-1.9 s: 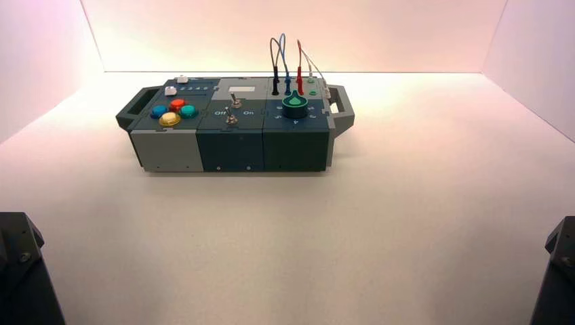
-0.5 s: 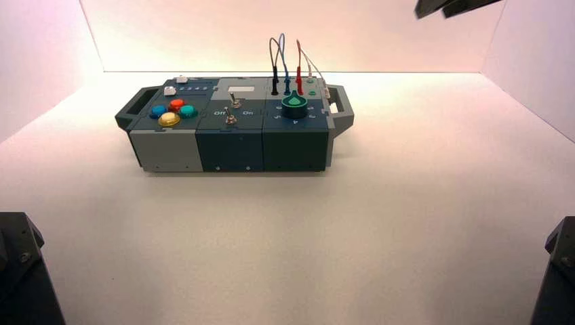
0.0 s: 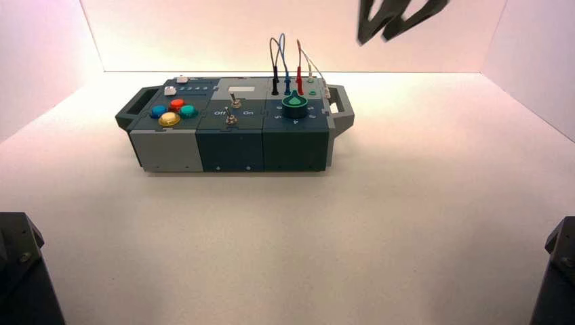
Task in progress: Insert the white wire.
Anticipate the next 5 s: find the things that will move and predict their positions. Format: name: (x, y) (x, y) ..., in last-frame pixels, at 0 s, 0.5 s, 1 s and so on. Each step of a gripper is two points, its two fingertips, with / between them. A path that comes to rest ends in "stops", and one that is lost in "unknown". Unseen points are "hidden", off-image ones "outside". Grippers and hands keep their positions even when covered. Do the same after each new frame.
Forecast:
white wire: (314, 71) (314, 71) (314, 71) (314, 71) (315, 71) (315, 72) (315, 67) (310, 50) (307, 52) (306, 55) (306, 58)
robot's right gripper: (348, 30)/(407, 25) (315, 77)/(363, 60) (303, 80)/(345, 63) (303, 91)/(342, 73) (304, 93)/(338, 77) (310, 92)/(332, 82) (327, 82)/(331, 80) (317, 47)/(322, 46) (311, 52)/(316, 51) (303, 50)/(309, 49) (302, 63)/(307, 62)

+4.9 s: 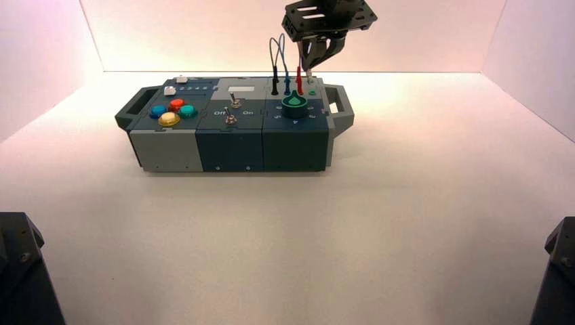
robot's right gripper: (302, 62)/(307, 61) (302, 63)/(306, 62) (303, 64)/(308, 63) (305, 67)/(310, 66) stops

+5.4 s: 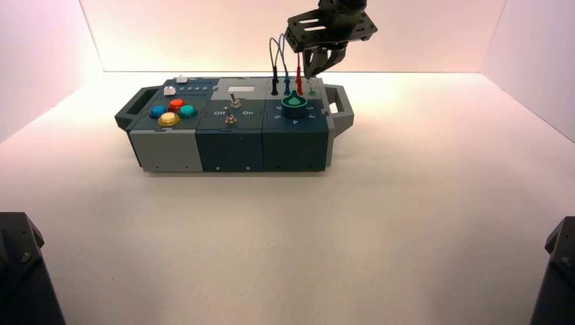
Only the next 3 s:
robot's right gripper: (306, 72)/(311, 71) (309, 75)/(314, 74) (311, 79)/(316, 78) (308, 80)/(313, 79) (303, 84)/(308, 83) (300, 86)/(305, 84) (282, 90)/(323, 78)

